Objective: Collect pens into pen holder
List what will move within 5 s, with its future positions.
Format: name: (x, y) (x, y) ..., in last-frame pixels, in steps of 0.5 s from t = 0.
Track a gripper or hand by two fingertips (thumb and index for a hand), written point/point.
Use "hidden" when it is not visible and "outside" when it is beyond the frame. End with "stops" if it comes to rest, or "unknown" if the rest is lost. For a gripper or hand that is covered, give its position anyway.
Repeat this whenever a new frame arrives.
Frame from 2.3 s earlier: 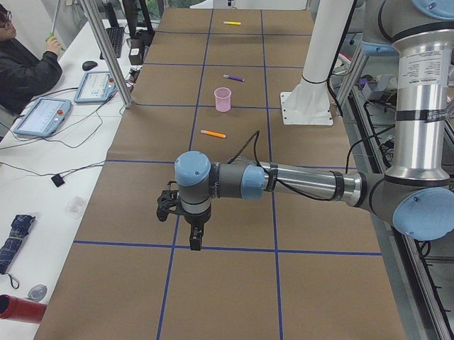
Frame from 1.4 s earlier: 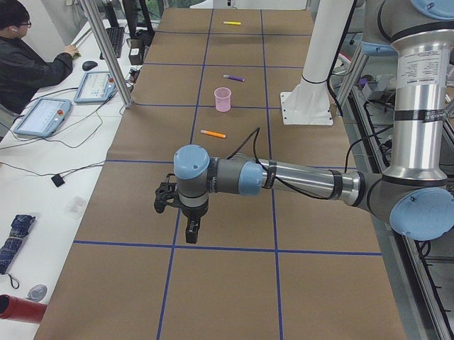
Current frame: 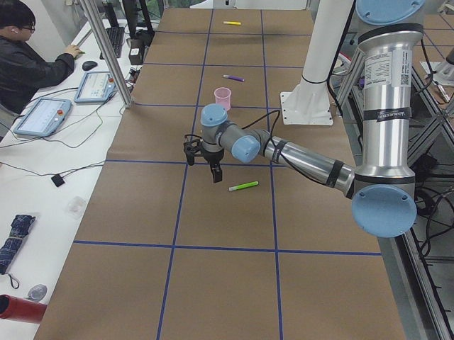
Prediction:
hand on the right: (76, 47)/(83, 52) (73, 45)/(81, 51) (71, 44)/(79, 49) (70, 44)/(78, 49) (70, 46)/(78, 49) (64, 45)/(71, 47) (60, 47)/(66, 49) (55, 50)/(63, 52) stops
robot's left gripper: (216, 182)/(211, 164) (233, 185)/(227, 168) (240, 189)/(235, 174) (240, 192)/(236, 179) (239, 192)/(236, 181) (239, 191)/(236, 183) (239, 192)/(237, 184) stops

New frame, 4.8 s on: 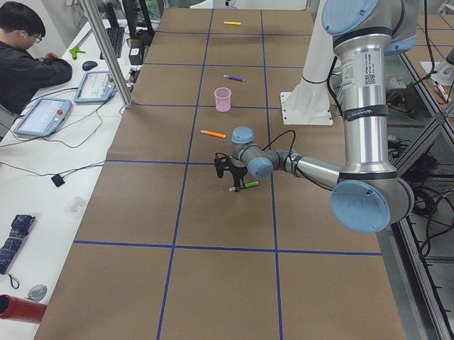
green pen: (243, 186) (243, 184) (233, 161) (213, 130) (197, 107) (188, 93) stops
hand on the right: (51, 55)/(60, 57) (56, 50)/(63, 51) (55, 52)/(62, 54) (54, 54)/(61, 55) (55, 52)/(62, 53) (51, 50)/(48, 48) (52, 50)/(49, 47) (54, 50)/(51, 47) stops
robot's left gripper: (238, 191)/(236, 187) (237, 188)/(236, 185) (226, 164)/(226, 161) (204, 128)/(204, 125) (189, 104)/(191, 102) (181, 90)/(182, 87) (178, 90)/(180, 88) stops
robot's right gripper: (228, 7)/(231, 2) (227, 6)/(230, 2) (227, 6)/(229, 2) (227, 7)/(229, 2) (227, 8)/(230, 3) (227, 14)/(229, 9) (229, 19)/(231, 14) (230, 20)/(231, 16) (228, 22)/(230, 17) stops

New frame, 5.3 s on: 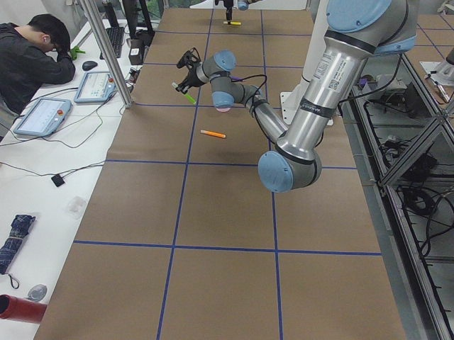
green pen: (184, 93) (184, 93) (184, 93) (184, 93) (184, 93) (185, 92) (188, 90) (200, 88) (212, 87) (218, 88) (220, 91)
yellow pen: (232, 23) (232, 23) (232, 23) (232, 23) (232, 23) (226, 20) (218, 16) (211, 13) (205, 9) stops
robot's left gripper: (177, 90)/(179, 88) (177, 90)/(179, 88) (177, 91)/(179, 88) (177, 90)/(179, 88) (177, 91)/(179, 88) (177, 91)/(179, 88) (181, 86)/(183, 84) (196, 80)/(198, 78) (208, 83)/(209, 80) (214, 83)/(216, 81) (215, 87)/(216, 85)
robot's right gripper: (230, 25)/(232, 21) (231, 26)/(232, 22) (231, 26)/(232, 23) (232, 26)/(232, 23) (232, 25)/(232, 23) (229, 24)/(229, 23) (216, 18)/(217, 17) (207, 11)/(207, 10) (201, 8)/(202, 8) stops

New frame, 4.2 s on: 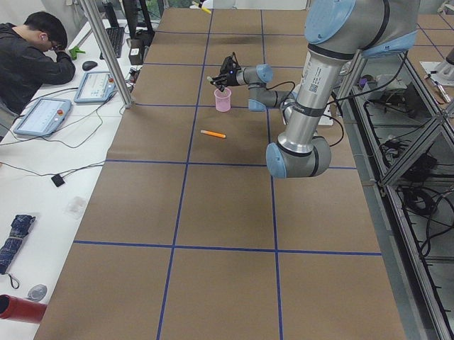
green pen: (217, 86) (219, 89) (220, 92) (221, 96) (222, 98) (222, 98) hidden hidden hidden hidden hidden
yellow pen: (202, 8) (202, 8) (201, 7) (198, 6) (195, 6) (190, 6) (190, 13) (193, 24) (195, 35) (196, 40) (196, 42)
hand on the right: (55, 49)/(52, 45) (55, 49)/(52, 45) (55, 49)/(52, 45) (55, 49)/(52, 45) (55, 49)/(52, 45) (55, 49)/(52, 45) (55, 49)/(52, 46) (55, 50)/(52, 47) (55, 50)/(51, 48) (53, 53)/(52, 52) (49, 57)/(55, 58)
robot's left gripper: (212, 83)/(213, 80) (215, 85)/(216, 83) (215, 87)/(216, 84) (214, 88)/(219, 76) (210, 79)/(216, 65) (201, 86)/(207, 73) (198, 102)/(203, 88) (201, 120)/(204, 106) (200, 131)/(205, 118) (202, 135)/(206, 123) (206, 136)/(210, 125)
robot's right gripper: (201, 9)/(201, 8) (201, 9)/(201, 8) (200, 9)/(200, 8) (198, 8)/(198, 7) (193, 7)/(192, 6) (188, 6)/(188, 5) (186, 12)/(185, 12) (190, 26)/(189, 26) (195, 37)/(193, 37) (196, 41)/(194, 40) (196, 42)/(195, 41)

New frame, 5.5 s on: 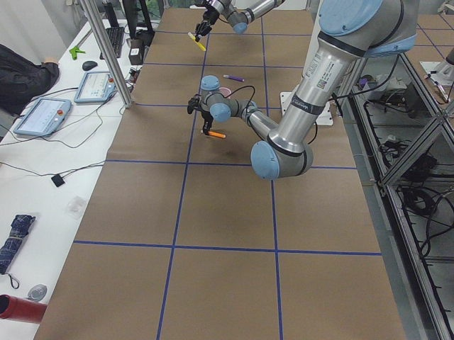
yellow pen: (196, 42) (196, 42) (196, 42) (196, 42) (196, 42) (199, 46) (212, 64) (223, 78) hidden hidden hidden
orange pen: (214, 134) (214, 134) (214, 134) (214, 133) (212, 128) (209, 118) (204, 115) (201, 113) (201, 113) (200, 112) (199, 108)
green-handled grabber stick: (84, 41) (84, 41) (78, 38) (59, 30) (39, 23) (19, 21) (17, 27) (15, 32) (17, 36) stops
hand on the right: (48, 59)/(56, 60) (63, 54)/(70, 57) (69, 49)/(76, 53) (57, 46)/(63, 46) (42, 43)/(48, 38) (26, 41)/(32, 31) (26, 48)/(31, 42) (27, 55)/(32, 51) (32, 60)/(36, 55) (33, 62)/(36, 57) (34, 64)/(36, 59)
hand on the left: outside outside outside outside outside (20, 32)/(25, 26) (15, 27)/(16, 26) (12, 24)/(8, 27) (10, 27)/(7, 29) stops
robot's left gripper: (207, 135)/(210, 128) (208, 136)/(211, 129) (208, 137)/(211, 130) (209, 136)/(210, 132) (209, 132)/(210, 129) (203, 119)/(204, 116) (196, 114)/(197, 112) (196, 115)/(197, 112) (196, 115)/(197, 113) (196, 115)/(197, 113) (193, 108)/(194, 105)
robot's right gripper: (196, 42)/(195, 41) (196, 42)/(195, 42) (196, 42)/(194, 42) (196, 42)/(194, 42) (196, 42)/(194, 42) (196, 43)/(194, 42) (208, 61)/(207, 61) (219, 77)/(217, 77) (217, 84)/(215, 83) (217, 86)/(214, 85) (221, 84)/(212, 80)

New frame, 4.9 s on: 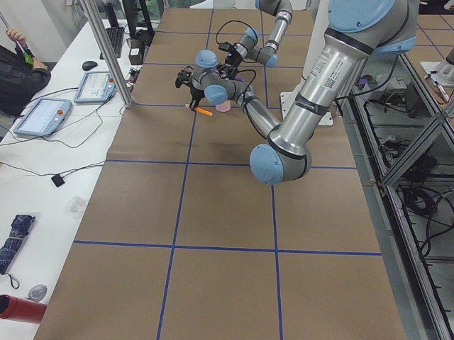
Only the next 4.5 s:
orange pen: (199, 110) (199, 99) (200, 87) (203, 82) (209, 84) (213, 87) (216, 92) (220, 99) stops
green-handled grabber stick: (17, 39) (18, 40) (19, 41) (21, 41) (22, 41) (17, 31) (10, 18) stops
hand on the left: (11, 30)/(8, 33) (11, 29)/(8, 32) (12, 29)/(9, 32) (12, 29)/(9, 31) (11, 27)/(8, 30) (12, 24)/(9, 27) (13, 21)/(10, 23) stops
robot's left gripper: (193, 110)/(195, 108) (187, 92)/(188, 90) (190, 85)/(192, 83) (201, 77)/(202, 75) (205, 81)/(206, 78) (208, 84)/(210, 82) (210, 88)/(212, 85) (209, 92)/(216, 80) (209, 80)/(217, 66) (197, 83)/(204, 68)
robot's right gripper: (222, 85)/(212, 81) (218, 75)/(212, 70) (212, 62)/(212, 58) (212, 60)/(215, 53) (213, 59)/(217, 53) (213, 60)/(218, 53) (213, 60)/(218, 53) (214, 60)/(218, 53) (216, 62)/(220, 55) (221, 69)/(225, 62)

